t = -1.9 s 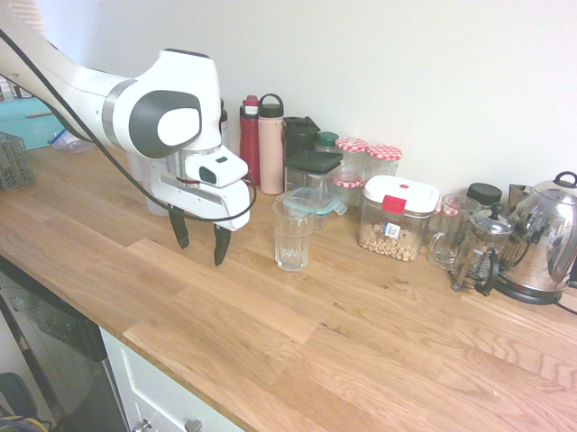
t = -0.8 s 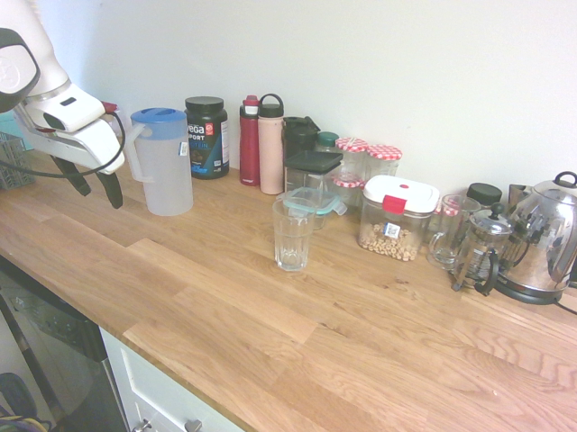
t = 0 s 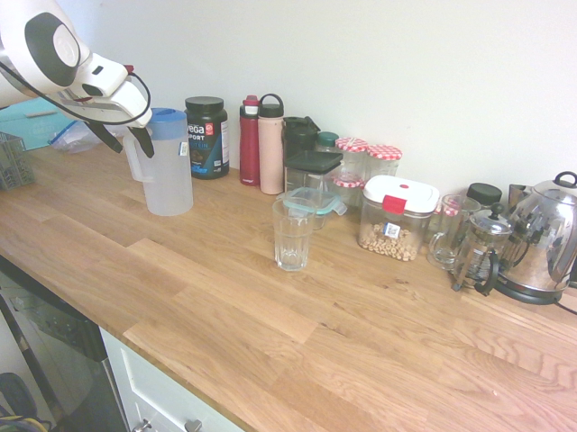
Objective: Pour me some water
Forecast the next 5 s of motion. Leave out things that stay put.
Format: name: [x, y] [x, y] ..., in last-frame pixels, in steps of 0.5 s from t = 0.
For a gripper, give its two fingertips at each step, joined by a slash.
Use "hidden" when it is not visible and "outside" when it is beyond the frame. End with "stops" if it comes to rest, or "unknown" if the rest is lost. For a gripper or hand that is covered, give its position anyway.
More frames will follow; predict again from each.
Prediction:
translucent pitcher with blue lid: [163, 162] [164, 161] [165, 160] [163, 160] [157, 166] [155, 180] [153, 193] [190, 237] [261, 281] [307, 271] [327, 255]
gripper: [151, 151]/[122, 147] [159, 149]/[135, 145] [150, 149]/[137, 147] [149, 149]/[145, 148] [132, 148]/[130, 148] [96, 164]/[94, 164] [114, 171]/[111, 171] [155, 205]/[152, 203] [228, 260]/[224, 258] [299, 248]/[294, 247] [336, 216]/[331, 216]

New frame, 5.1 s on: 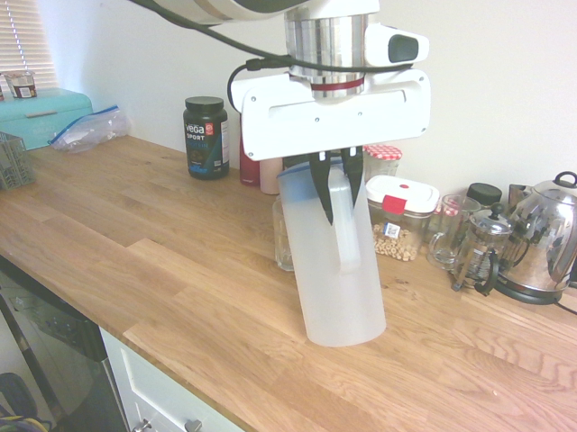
translucent pitcher with blue lid: [332, 251] [333, 234] [334, 227] [337, 229] [328, 229] [303, 235] [309, 247] [299, 242] [289, 193] [248, 138] [170, 132]
gripper: [341, 210]/[336, 211] [340, 184]/[335, 185] [337, 173]/[333, 174] [333, 174]/[330, 175] [331, 175]/[327, 176] [320, 191]/[315, 192] [309, 202]/[303, 202] [281, 220]/[276, 218] [269, 202]/[265, 200] [223, 128]/[220, 128] [135, 122]/[132, 122]

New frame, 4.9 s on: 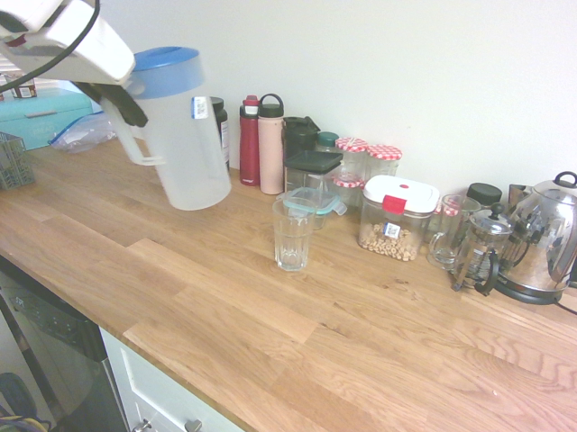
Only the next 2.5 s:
translucent pitcher with blue lid: [177, 128] [132, 157] [122, 159] [141, 165] [156, 166] [157, 166]
gripper: [147, 119]/[144, 119] [104, 150]/[100, 149] [101, 146]/[98, 146] [120, 153]/[117, 152] [137, 156]/[135, 156] [132, 161]/[121, 159]

